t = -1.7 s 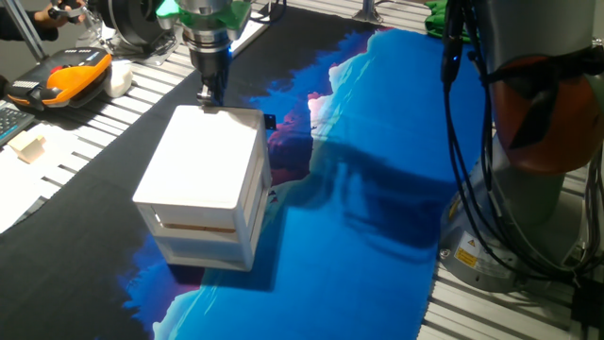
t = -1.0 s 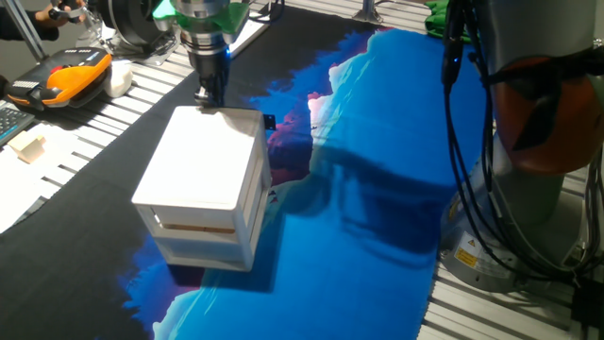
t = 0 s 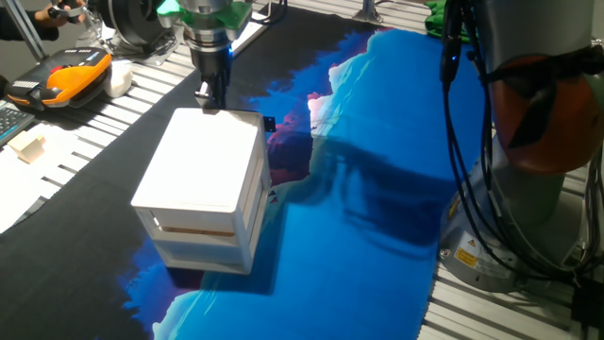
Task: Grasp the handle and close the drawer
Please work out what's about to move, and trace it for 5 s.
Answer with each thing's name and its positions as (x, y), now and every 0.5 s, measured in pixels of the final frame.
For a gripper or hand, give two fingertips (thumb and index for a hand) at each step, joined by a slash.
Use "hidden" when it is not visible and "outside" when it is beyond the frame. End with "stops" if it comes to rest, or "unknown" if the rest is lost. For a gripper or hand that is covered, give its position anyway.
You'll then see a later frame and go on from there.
human hand: (69, 8)/(83, 18) (69, 8)/(83, 18) (67, 8)/(82, 18) (64, 8)/(80, 18) (62, 9)/(78, 18) (60, 10)/(77, 19) (58, 9)/(75, 17) (54, 4)/(72, 12) (54, 1)/(72, 5) stops
gripper: (215, 116)/(220, 108) (215, 116)/(220, 108) (215, 115)/(220, 107) (214, 115)/(219, 108) (214, 114)/(219, 107) (210, 115)/(216, 108) (205, 117)/(211, 110) (201, 110)/(208, 104) (201, 90)/(205, 87) (206, 66)/(206, 66) (213, 64)/(213, 64)

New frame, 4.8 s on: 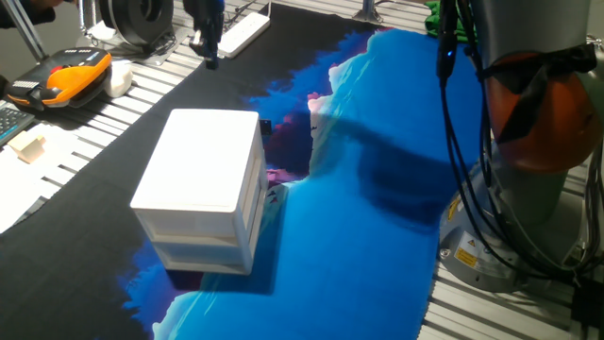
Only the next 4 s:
gripper: (211, 65)/(211, 65) (217, 64)/(217, 64) (221, 55)/(221, 55) (223, 56)/(223, 56) (222, 57)/(222, 57) (222, 59)/(222, 59) (222, 63)/(222, 63) stops

